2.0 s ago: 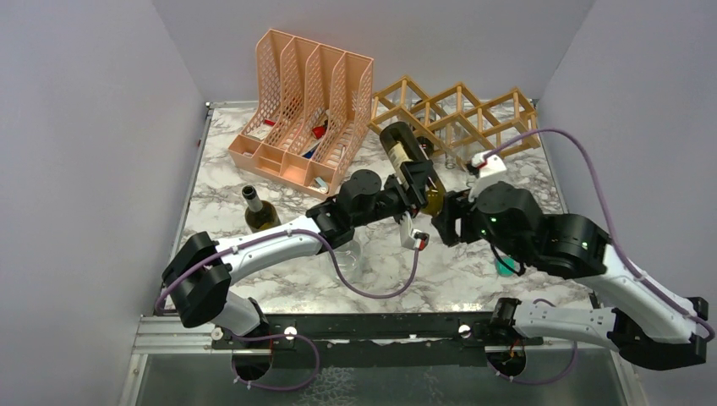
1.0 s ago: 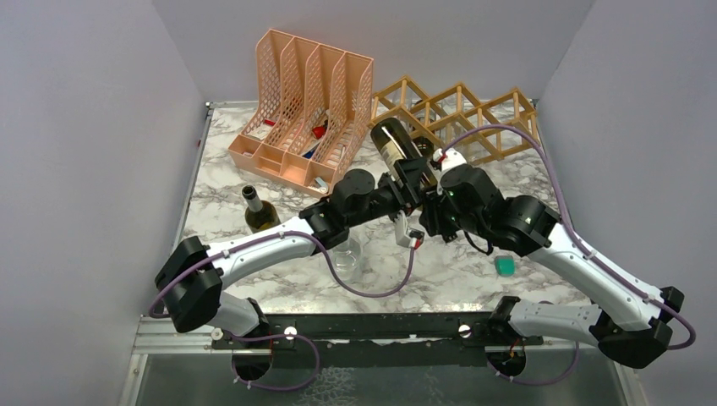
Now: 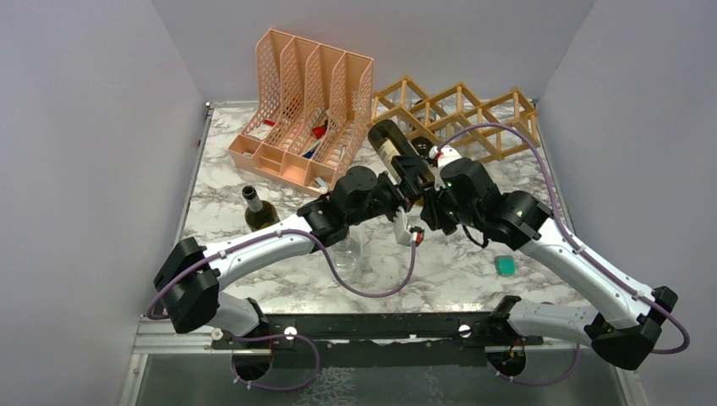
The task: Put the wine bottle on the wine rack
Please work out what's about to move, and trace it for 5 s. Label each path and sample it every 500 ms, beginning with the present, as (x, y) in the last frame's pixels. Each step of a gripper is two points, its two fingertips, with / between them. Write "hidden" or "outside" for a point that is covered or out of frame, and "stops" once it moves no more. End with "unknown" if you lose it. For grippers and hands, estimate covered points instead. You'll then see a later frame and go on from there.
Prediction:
green wine bottle with cream label: (403, 165) (429, 155) (464, 154) (491, 164) (506, 177) (508, 177) (507, 167) (505, 157) (504, 147) (503, 138) (502, 127)
robot's left gripper: (423, 160)/(410, 185) (427, 150)/(416, 176) (410, 125)/(425, 163) (376, 131)/(412, 152) (359, 140)/(395, 156) (353, 140)/(389, 156) (342, 142)/(379, 158) (335, 147)/(372, 164) (336, 150)/(373, 167) (342, 152)/(378, 170) (347, 149)/(383, 167)
robot's right gripper: (424, 213)/(434, 209) (438, 202)/(448, 200) (465, 200)/(476, 200) (487, 207)/(498, 209) (495, 215)/(505, 218) (490, 211)/(500, 214) (489, 204)/(499, 206) (494, 195)/(504, 196) (498, 185)/(508, 185) (498, 174)/(508, 173) (499, 163)/(509, 162)

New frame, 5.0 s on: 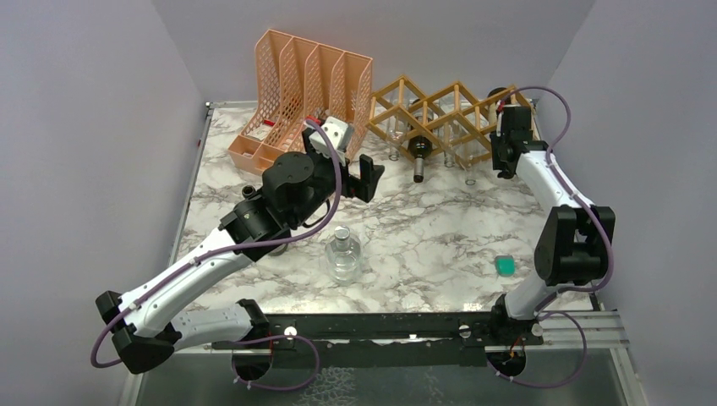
dark wine bottle with brown label: (264, 223) (264, 223) (264, 223) (264, 223) (264, 223) (264, 223) (264, 223) (264, 223) (264, 224) (272, 213) (290, 186)
robot's left gripper: (347, 149)/(383, 167) (350, 150)/(386, 168) (350, 150)/(386, 168) (350, 148)/(386, 165) (344, 137)/(382, 155) (285, 96)/(333, 108) (259, 90)/(310, 100) (243, 93)/(294, 102) stops
robot's right gripper: (499, 163)/(509, 162) (493, 151)/(511, 149) (492, 146)/(514, 144) (497, 129)/(520, 129) (450, 140)/(469, 137) (360, 182)/(372, 171) (270, 220)/(281, 200) (244, 215)/(256, 195) (244, 204)/(249, 196) (255, 204)/(260, 195) (277, 163)/(285, 155)

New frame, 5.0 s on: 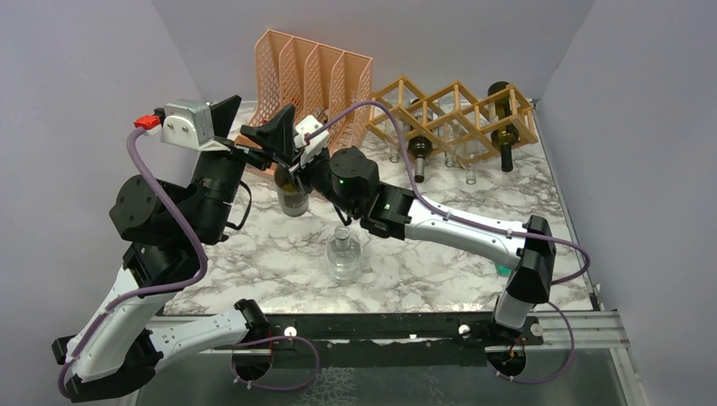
dark wine bottle with brown label: (290, 186) (342, 176) (395, 185) (405, 186) (414, 188) (419, 189) (424, 191) (417, 187) (405, 178) (406, 174) (415, 172)
robot's left gripper: (243, 95)/(294, 104) (249, 98)/(299, 107) (327, 136)/(366, 152) (375, 174)/(401, 203) (400, 181)/(420, 211) (413, 181)/(430, 213) (421, 182)/(434, 214) (410, 172)/(425, 201) (408, 165)/(420, 196) (417, 157)/(420, 188) (433, 171)/(426, 192)
robot's right gripper: (277, 162)/(285, 155) (335, 143)/(345, 138) (397, 152)/(407, 149) (413, 164)/(424, 162) (420, 165)/(430, 162) (424, 169)/(433, 165) (429, 173)/(438, 168) (428, 175)/(449, 164) (433, 174)/(455, 165) (441, 184)/(463, 181) (434, 202)/(456, 199)

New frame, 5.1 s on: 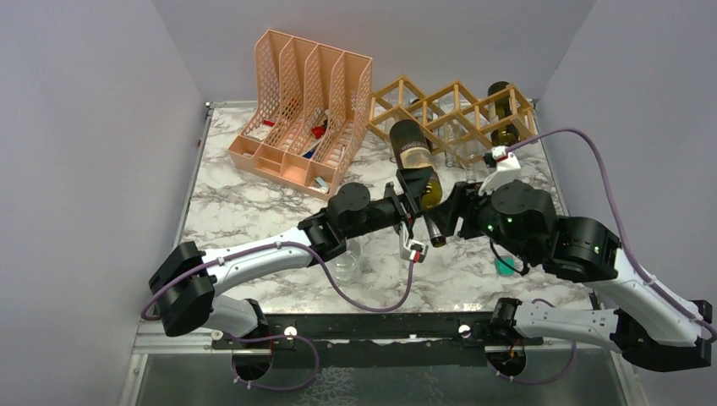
dark wine bottle with brown label: (418, 172) (414, 172) (410, 172) (408, 171) (420, 162) (432, 138) (435, 97) (435, 89) (425, 93) (425, 96) (428, 100)
robot's left gripper: (434, 171)/(426, 190) (433, 174)/(424, 190) (430, 175)/(421, 190) (429, 174)/(420, 190) (428, 167)/(421, 187) (423, 157)/(418, 180) (396, 122)/(409, 154) (348, 107)/(388, 129) (335, 128)/(376, 143) (331, 135)/(372, 149) (330, 135)/(371, 149)
robot's right gripper: (429, 210)/(451, 207) (421, 217)/(434, 216) (412, 220)/(428, 217) (414, 220)/(426, 218) (426, 213)/(437, 211) (436, 187)/(448, 186) (428, 143)/(438, 143) (421, 127)/(431, 129) (415, 128)/(423, 131) (414, 130)/(423, 133) (412, 130)/(432, 136)

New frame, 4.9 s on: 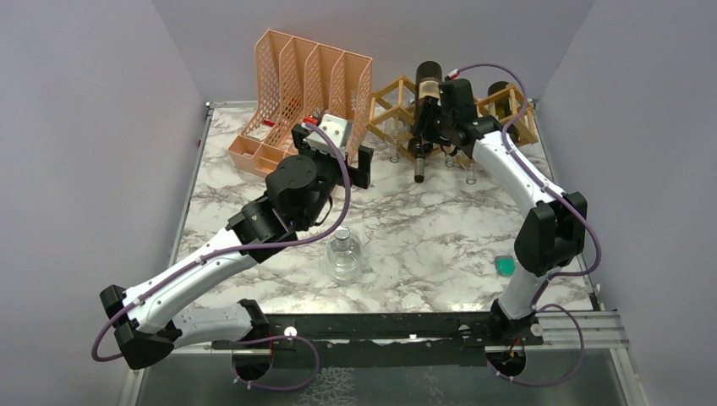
clear glass bottle: (344, 253) (344, 253) (344, 253) (344, 253) (344, 253) (344, 253) (348, 248) (357, 229) (359, 218) stops
robot's left gripper: (331, 135)/(371, 149) (327, 132)/(368, 146) (313, 120)/(356, 135) (290, 115)/(337, 127) (277, 110)/(325, 118) (278, 110)/(325, 118) (278, 112)/(326, 119) (286, 111)/(333, 119) (285, 111)/(333, 119) (285, 111)/(333, 119) (305, 107)/(351, 117)
robot's right gripper: (413, 131)/(429, 136) (423, 128)/(445, 134) (416, 162)/(435, 155) (375, 220)/(388, 202) (345, 248)/(357, 226) (335, 249)/(345, 232) (336, 235)/(343, 225) (352, 204)/(361, 197) (346, 194)/(361, 185) (349, 196)/(363, 188) (356, 192)/(366, 187)

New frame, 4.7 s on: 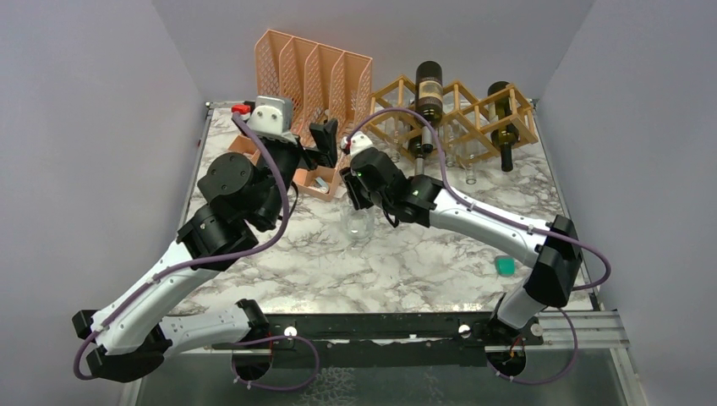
clear glass bottle: (357, 220) (365, 218) (365, 223) (363, 226) (360, 229) (357, 231) (356, 231) (356, 230) (358, 216) (363, 188) (378, 153)
robot's left gripper: (288, 111)/(335, 120) (309, 106)/(350, 114) (331, 149)/(361, 155) (333, 175)/(360, 181) (330, 193)/(355, 198) (334, 200)/(355, 202) (336, 200)/(356, 202) (338, 200)/(356, 202) (325, 181)/(350, 183) (307, 164)/(335, 165) (293, 134)/(325, 138)
robot's right gripper: (350, 193)/(360, 187) (375, 200)/(385, 196) (388, 226)/(397, 221) (392, 260)/(400, 254) (392, 272)/(400, 266) (387, 275)/(397, 267) (377, 270)/(388, 261) (378, 264)/(385, 258) (389, 265)/(396, 259) (391, 254)/(399, 247) (386, 190)/(395, 183)

